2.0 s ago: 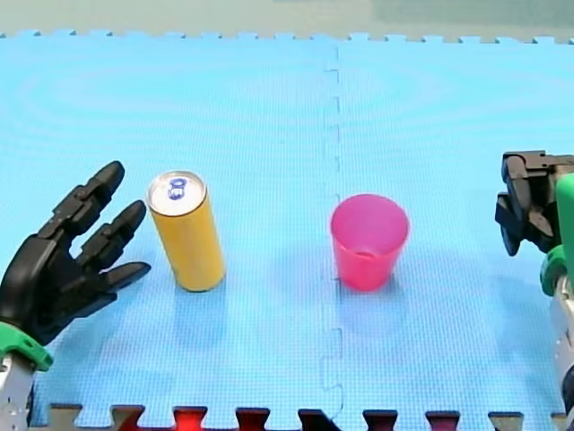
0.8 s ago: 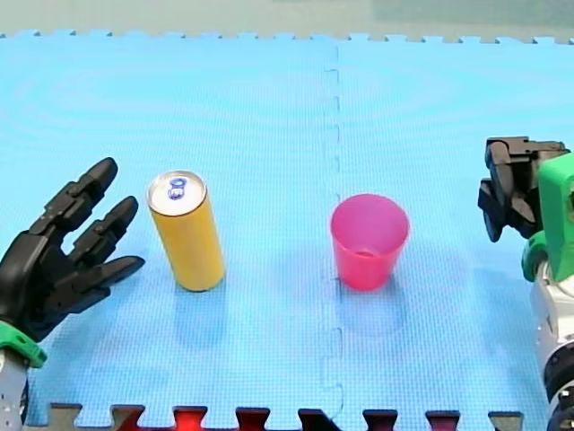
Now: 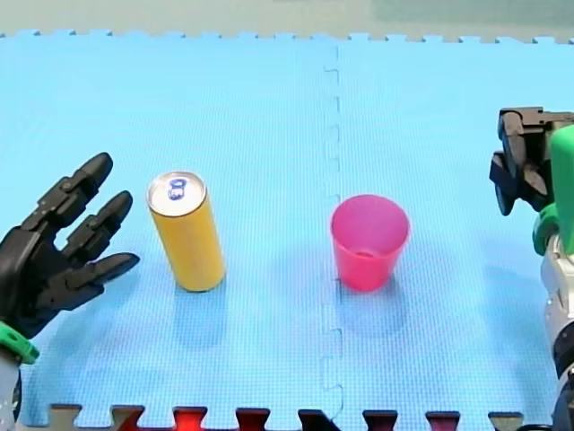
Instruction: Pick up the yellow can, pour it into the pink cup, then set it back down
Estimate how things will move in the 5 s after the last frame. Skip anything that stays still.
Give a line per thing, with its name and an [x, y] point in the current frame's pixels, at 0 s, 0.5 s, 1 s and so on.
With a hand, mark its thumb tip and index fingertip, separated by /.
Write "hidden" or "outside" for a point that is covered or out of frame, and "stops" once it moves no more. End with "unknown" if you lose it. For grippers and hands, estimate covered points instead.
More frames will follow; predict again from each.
yellow can: [187, 232] [187, 232] [187, 232] [187, 232] [187, 232] [187, 232] [190, 232] [200, 234] [207, 238] [213, 232] [205, 225]
left robot hand: [137, 258]/[108, 155] [137, 260]/[109, 154] [138, 261]/[110, 156] [143, 263]/[119, 160] [151, 268]/[139, 171] [158, 265]/[151, 173] [177, 256]/[173, 162] [201, 254]/[202, 159] [213, 257]/[220, 161] [231, 236]/[231, 169] [228, 232]/[218, 166]

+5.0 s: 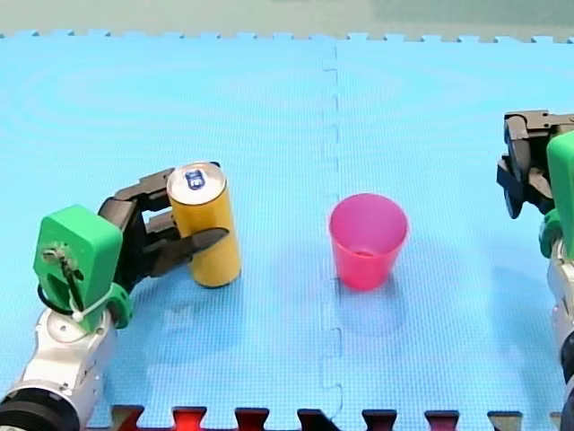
yellow can: [205, 225] [199, 211] [215, 157] [246, 144] [264, 133] [282, 122] [290, 104] [287, 102] [291, 105] [293, 108] [292, 111]
left robot hand: [228, 232]/[218, 166] [220, 216]/[210, 150] [249, 187]/[235, 102] [278, 183]/[276, 94] [293, 176]/[306, 89] [309, 168]/[337, 83] [317, 157]/[355, 75] [315, 157]/[356, 76] [316, 161]/[355, 90] [317, 163]/[359, 92] [316, 166]/[357, 97]
right robot hand: [514, 217]/[548, 197] [511, 218]/[545, 197] [502, 220]/[537, 197] [494, 220]/[532, 197] [492, 220]/[530, 197] [491, 221]/[527, 198] [486, 222]/[522, 199] stops

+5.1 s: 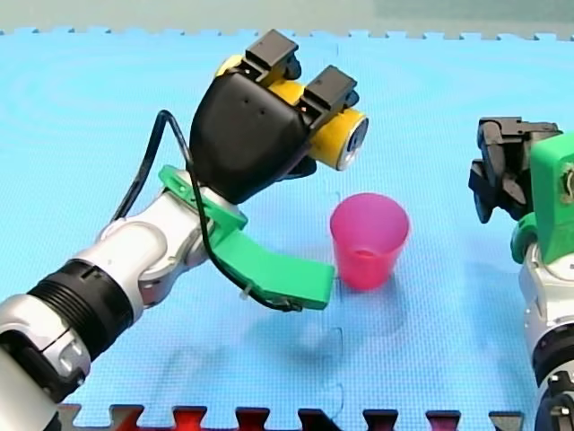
yellow can: [291, 112] [291, 112] [290, 111] [277, 97] [256, 97] [236, 104] [218, 145] [171, 167] [142, 177] [158, 204] [181, 220]
left robot hand: [316, 167]/[356, 98] [316, 166]/[357, 96] [315, 166]/[356, 96] [309, 149]/[337, 70] [291, 143]/[293, 52] [274, 143]/[248, 41] [244, 167]/[222, 77] [190, 177]/[165, 97] [157, 184]/[130, 109] [175, 206]/[150, 140] [198, 218]/[175, 158]
right robot hand: [483, 222]/[521, 201] [481, 221]/[519, 200] [485, 219]/[521, 199] [489, 222]/[525, 201] [488, 223]/[525, 202] [488, 224]/[526, 203] [487, 224]/[524, 203] [491, 223]/[529, 202] [499, 222]/[539, 200] [502, 222]/[541, 200] [505, 223]/[544, 202]

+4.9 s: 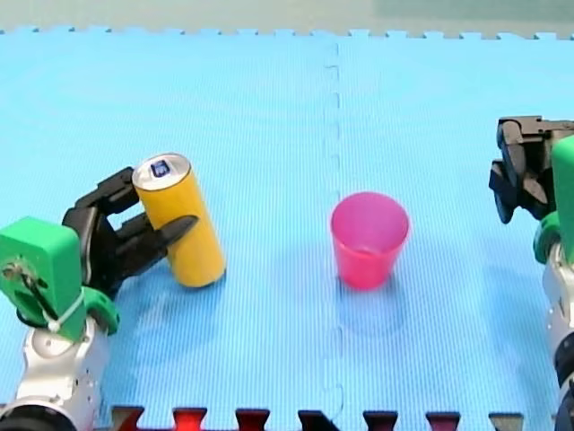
yellow can: [180, 220] [182, 221] [189, 226] [201, 244] [204, 249] [199, 245] stops
left robot hand: [197, 218]/[174, 158] [199, 217]/[176, 158] [206, 226]/[184, 162] [223, 256]/[203, 179] [228, 265]/[209, 185] [228, 272]/[192, 178] [221, 268]/[184, 172] [211, 260]/[180, 167] [185, 252]/[163, 160] [146, 265]/[141, 166] [132, 277]/[134, 174]

